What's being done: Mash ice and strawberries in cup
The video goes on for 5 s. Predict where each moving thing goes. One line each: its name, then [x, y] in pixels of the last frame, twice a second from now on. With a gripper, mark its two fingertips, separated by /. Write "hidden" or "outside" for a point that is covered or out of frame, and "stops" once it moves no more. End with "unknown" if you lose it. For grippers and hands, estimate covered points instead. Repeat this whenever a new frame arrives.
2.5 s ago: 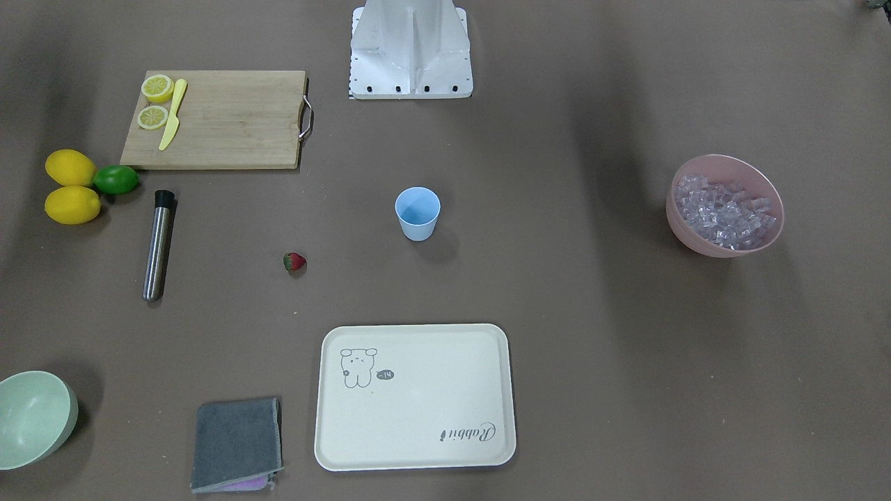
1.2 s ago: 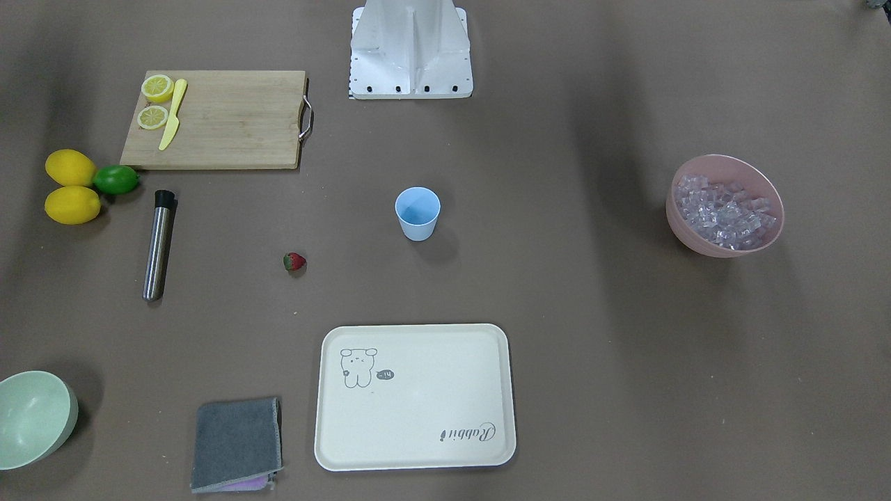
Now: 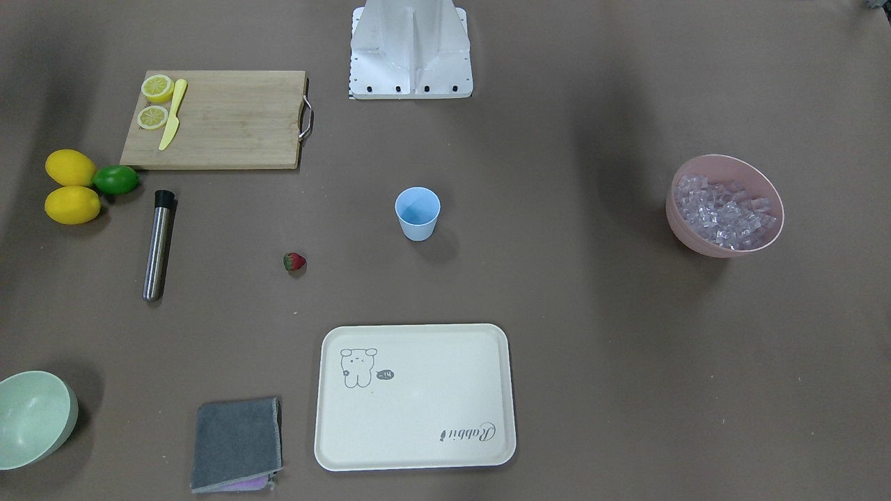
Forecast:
small clear ice cube: [729, 209] [729, 209] [729, 209] [729, 209] [729, 209] [729, 210] [729, 211] [729, 206] [715, 204] [673, 206] [558, 206]
robot's left gripper: outside outside/[869, 149] [812, 195]/[761, 183] [765, 207]/[718, 196] [751, 208]/[717, 200] [744, 211]/[715, 204] [743, 212]/[716, 206] [735, 207]/[721, 204] [734, 198]/[720, 193] [687, 206]/[673, 201] [567, 204]/[553, 199]

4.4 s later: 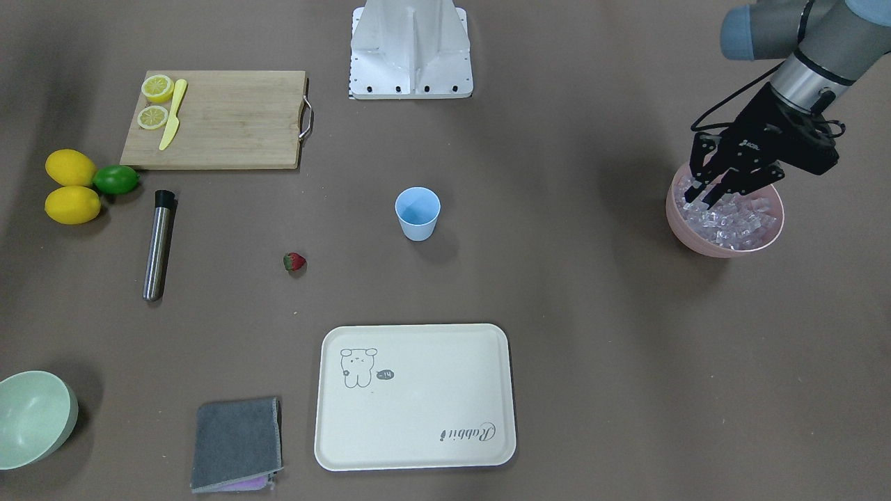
small clear ice cube: [696, 206] [580, 206] [476, 203] hidden hidden hidden hidden hidden hidden hidden hidden
robot's left gripper: [704, 205]/[690, 200] [591, 205]/[577, 199] [478, 202]/[465, 197] [438, 195]/[425, 190] [435, 190]/[406, 181] [461, 187]/[415, 175] [532, 184]/[486, 172] [639, 195]/[590, 181] [729, 195]/[678, 179] [745, 204]/[695, 188] [745, 215]/[699, 199]

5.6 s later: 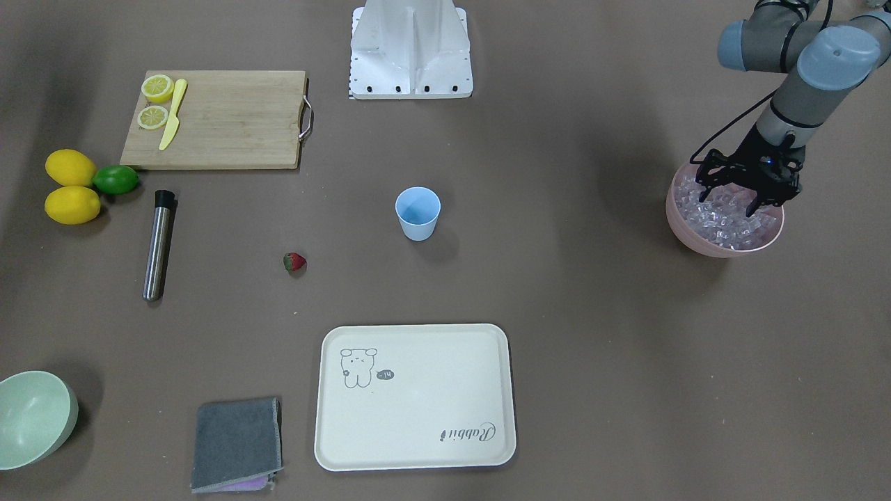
robot's left gripper: [746, 214]/[702, 200] [745, 212]/[703, 199] [747, 211]/[705, 198] [740, 210]/[702, 199] [738, 210]/[703, 200] [728, 208]/[707, 202] [720, 198]/[707, 194] [722, 199]/[709, 195] [727, 204]/[706, 198] stops

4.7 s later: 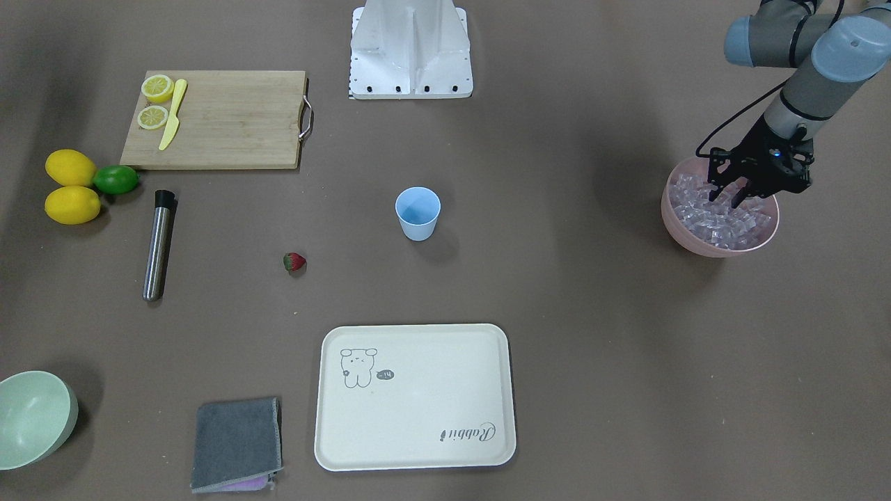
large clear ice cube: [689, 186] [689, 186] [690, 186] [690, 186] [690, 185] [688, 184] [685, 182] [688, 184] [693, 185] [701, 184] [710, 183]
robot's left gripper: [732, 205]/[711, 199] [733, 201]/[710, 194] [737, 192]/[703, 190] [728, 185]/[699, 186] [705, 182]/[677, 183] [695, 179]/[668, 179] [695, 180]/[672, 179] [700, 182]/[675, 180] [700, 182]/[677, 180] [697, 178]/[679, 176] [719, 183]/[700, 177]

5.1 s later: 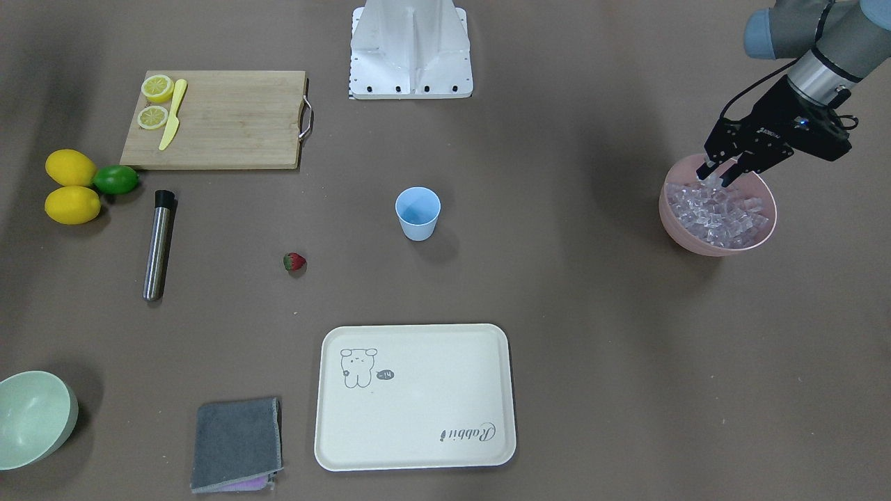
large clear ice cube: [711, 182] [626, 187] [541, 192] [472, 198] [448, 204] [424, 211] [413, 215] stops
robot's left gripper: [718, 184]/[699, 178] [669, 195]/[651, 187] [583, 200]/[564, 193] [463, 195]/[442, 190] [442, 200]/[421, 196] [436, 199]/[415, 195] [447, 192]/[405, 183] [480, 174]/[431, 168] [600, 150]/[543, 147] [753, 138]/[691, 134] outside/[860, 127]
robot's right gripper: outside outside outside outside outside outside outside outside outside outside [5, 153]/outside

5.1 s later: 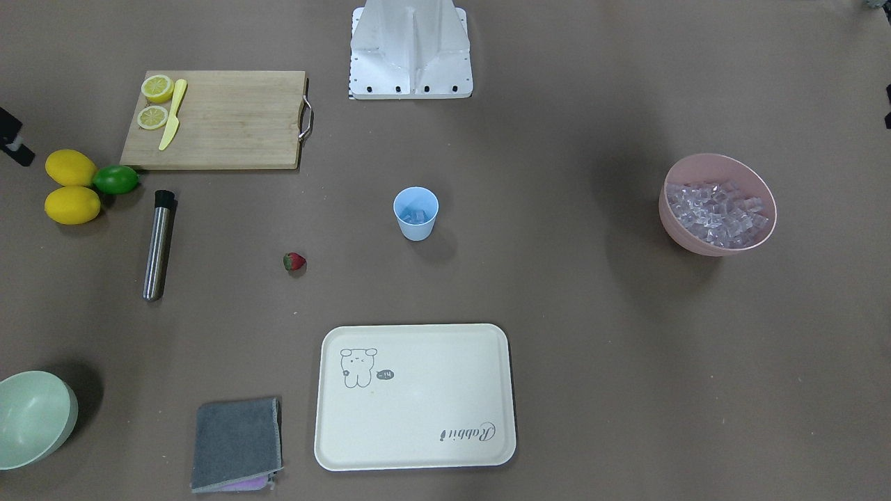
red strawberry: [294, 262] [294, 262] [294, 262] [294, 262] [295, 262] [300, 261] [313, 254] [354, 228] [396, 202] [410, 200] [415, 207]
robot's left gripper: outside/[886, 125] outside outside outside outside outside outside outside stops
robot's right gripper: [28, 161]/outside [165, 216]/[110, 216] [246, 249]/[192, 247] [291, 258]/[241, 254] [308, 263]/[261, 260] [309, 263]/[279, 260] [325, 260]/[307, 259] [381, 233]/[362, 233] [414, 202]/[396, 202] [424, 193]/[404, 194] [439, 186]/[389, 189]

